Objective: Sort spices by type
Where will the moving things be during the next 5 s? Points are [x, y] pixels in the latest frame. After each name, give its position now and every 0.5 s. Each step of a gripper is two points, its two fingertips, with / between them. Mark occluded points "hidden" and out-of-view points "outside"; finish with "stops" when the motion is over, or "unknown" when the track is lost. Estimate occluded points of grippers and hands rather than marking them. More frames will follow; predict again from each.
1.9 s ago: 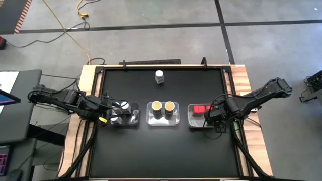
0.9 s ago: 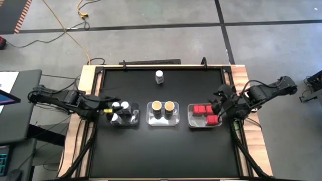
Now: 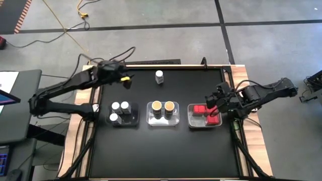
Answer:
robot's left gripper: [128, 70]/[134, 75] [145, 68]/[150, 74] [161, 64]/[167, 70] [164, 64]/[169, 69] [161, 65]/[165, 70] [160, 71]/[162, 78] [161, 71]/[164, 77] [162, 69]/[164, 76] stops
robot's right gripper: [204, 97]/[212, 93] [206, 103]/[213, 98] [216, 98]/[220, 93] [218, 96]/[222, 91] stops

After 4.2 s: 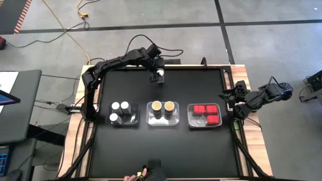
robot's left gripper: [161, 69]/[161, 76] [163, 70]/[164, 76] [163, 69]/[164, 76] [163, 68]/[164, 77] [162, 70]/[163, 79] [160, 73]/[160, 82] [159, 74]/[160, 82] [158, 75]/[161, 83] stops

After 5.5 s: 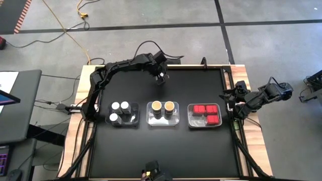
white-capped spice jar: [160, 78] [160, 78] [160, 78] [160, 77] [161, 78] [161, 77] [155, 80] [143, 91] [131, 108] [128, 116] [128, 118]
robot's left gripper: [161, 73]/[164, 81] [159, 74]/[162, 81] [159, 74]/[162, 81] [160, 75]/[162, 80] [160, 75]/[162, 80] [162, 73]/[164, 79] [154, 75]/[156, 81] [143, 85]/[143, 92] [131, 101]/[131, 109] [126, 112]/[125, 119] [128, 116]/[127, 122]

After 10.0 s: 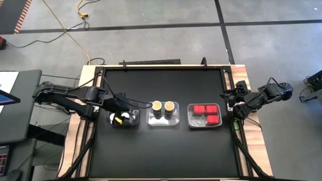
robot's left gripper: [130, 110]/[129, 120] [131, 108]/[130, 119] [134, 108]/[133, 118] [135, 107]/[133, 118] [136, 106]/[134, 116] [137, 106]/[136, 116] [138, 105]/[137, 115] [138, 104]/[138, 114] [138, 104]/[138, 114] [137, 105]/[137, 115] [129, 104]/[128, 114]
robot's right gripper: [219, 95]/[224, 91] [219, 95]/[223, 91] [208, 103]/[210, 94] [197, 108]/[199, 99] [195, 108]/[196, 99] [200, 110]/[200, 101] [202, 112]/[201, 102] [200, 115]/[199, 105] stops

